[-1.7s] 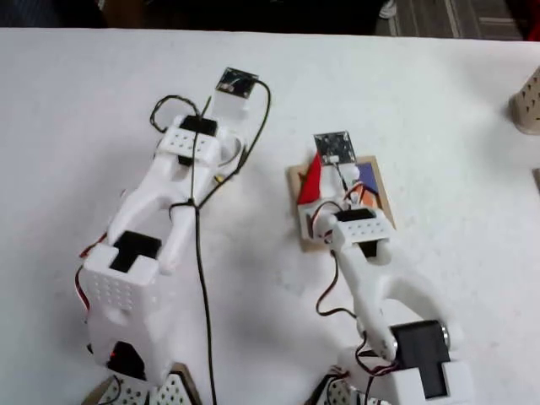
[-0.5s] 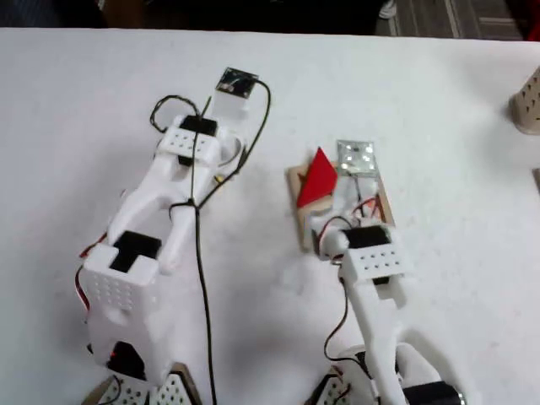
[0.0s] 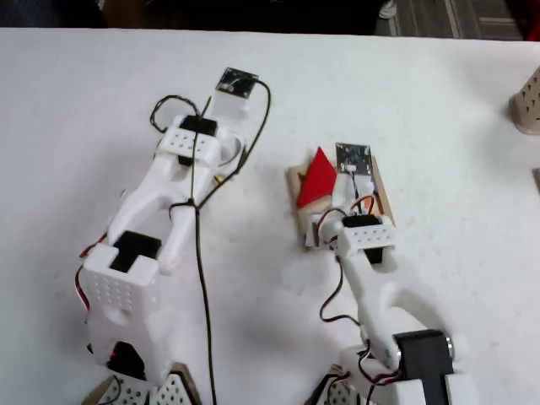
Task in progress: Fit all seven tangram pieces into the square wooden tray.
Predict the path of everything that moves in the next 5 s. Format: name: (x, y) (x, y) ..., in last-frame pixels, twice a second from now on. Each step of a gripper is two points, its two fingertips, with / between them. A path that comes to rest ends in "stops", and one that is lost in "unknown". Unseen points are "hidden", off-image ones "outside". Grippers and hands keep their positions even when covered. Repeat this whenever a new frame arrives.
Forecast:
right gripper: (345, 215)/(335, 216) (348, 213)/(338, 214) (351, 211)/(341, 211) (354, 204)/(344, 204) (359, 193)/(348, 193) (370, 205)/(360, 204) (381, 212)/(371, 210) (383, 220)/(373, 218) (384, 218)/(373, 216) (382, 209)/(372, 208) (364, 191)/(354, 191)

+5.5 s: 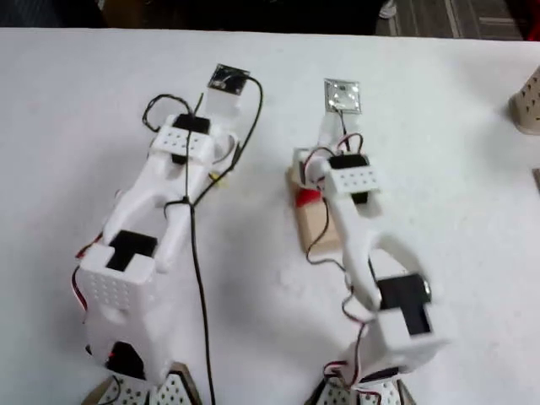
square wooden tray: (341, 202) (341, 202) (341, 202) (341, 202) (341, 203) (340, 206) (339, 210) (338, 211) stops
large red triangle: (320, 181) (325, 190) (332, 195) (331, 197) (323, 205) (320, 207) (317, 208) (316, 209) (316, 210) (315, 214) (315, 219)
right gripper: (342, 171)/(332, 172) (343, 178)/(333, 178) (362, 172)/(352, 172) (371, 183)/(361, 182) (359, 192)/(349, 192) (360, 205)/(350, 205) (361, 219)/(351, 219) (367, 210)/(357, 210) (369, 192)/(359, 192) (356, 195)/(346, 196) (347, 194)/(337, 195)

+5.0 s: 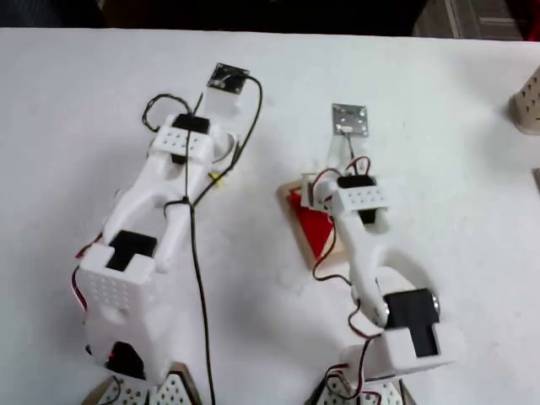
small blue triangle: hidden hidden hidden (350, 219) hidden hidden hidden (351, 206) stops
small yellow triangle: hidden hidden hidden hidden hidden hidden hidden hidden (226, 156) (223, 147) (219, 142)
left gripper: (200, 156)/(213, 159) (200, 156)/(213, 159) (200, 156)/(213, 159) (200, 156)/(213, 159) (200, 156)/(213, 159) (200, 156)/(213, 159) (200, 156)/(213, 159) (196, 155)/(211, 159) (186, 151)/(209, 157) (179, 147)/(206, 151) (176, 144)/(204, 149)
right gripper: (347, 194)/(337, 195) (345, 196)/(335, 197) (357, 192)/(347, 192) (365, 197)/(355, 196) (370, 203)/(360, 202) (375, 209)/(365, 208) (377, 216)/(367, 215) (386, 226)/(375, 224) (400, 243)/(390, 241) (395, 258)/(385, 257) (390, 267)/(380, 266)

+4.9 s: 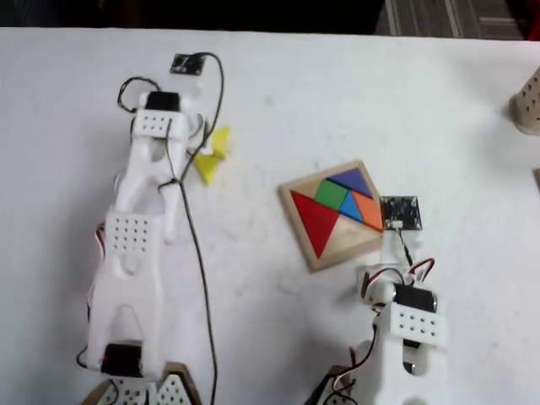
large yellow triangle: (203, 158) (203, 157) (202, 156) (198, 169) (193, 181) (186, 189) (179, 197) (173, 204) (173, 204) (171, 205) (169, 203)
small yellow triangle: (219, 142) (220, 142) (222, 144) (217, 155) (211, 165) (200, 174) (190, 183) (183, 190) (187, 189) (183, 188) (181, 186)
left gripper: (175, 144)/(203, 149) (177, 143)/(204, 150) (180, 138)/(202, 153) (175, 150)/(197, 163) (169, 163)/(191, 172) (159, 174)/(182, 180) (149, 186)/(174, 187) (142, 195)/(167, 193) stops

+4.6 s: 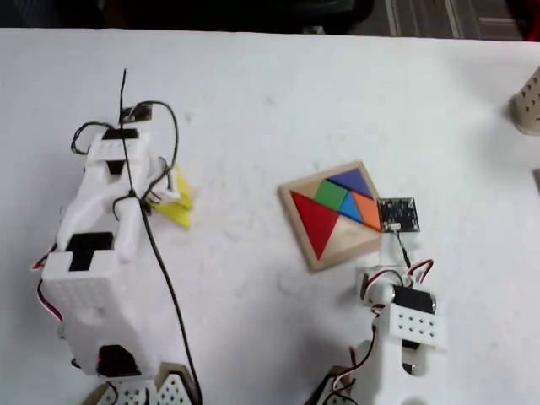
large yellow triangle: (170, 205) (168, 202) (166, 199) (165, 197) (161, 193) (159, 192) (159, 191) (157, 191) (153, 194) (159, 210) (170, 222)
small yellow triangle: (182, 187) (181, 185) (179, 183) (178, 181) (176, 176) (176, 173) (176, 171) (172, 170) (169, 174) (171, 190) (185, 210)
left gripper: (143, 197)/(169, 193) (143, 195)/(168, 192) (143, 193)/(168, 190) (143, 191)/(167, 188) (138, 186)/(163, 184) (132, 177)/(157, 179) (126, 167)/(152, 173) (126, 166)/(150, 175) (127, 170)/(149, 183) (127, 190)/(151, 197) (138, 208)/(164, 213)

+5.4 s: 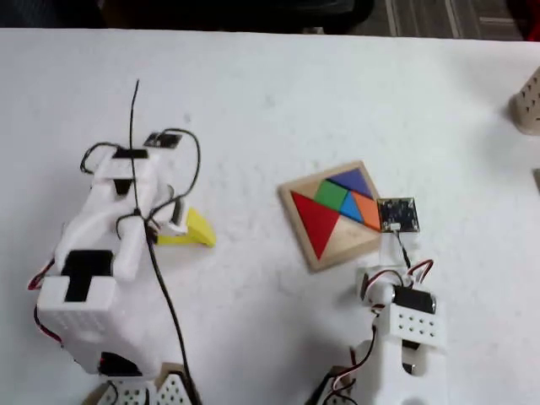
small yellow triangle: (198, 225) (196, 220) (201, 224) (202, 222) (199, 221) (194, 216) (189, 204) (187, 202) (185, 203) (184, 205) (187, 212)
left gripper: (150, 221)/(175, 224) (148, 224)/(175, 222) (155, 231)/(181, 227) (155, 230)/(181, 225) (154, 228)/(179, 223) (150, 224)/(175, 219) (140, 217)/(166, 211) (139, 215)/(165, 209) (139, 214)/(165, 209) (140, 213)/(165, 209) (143, 218)/(168, 213)

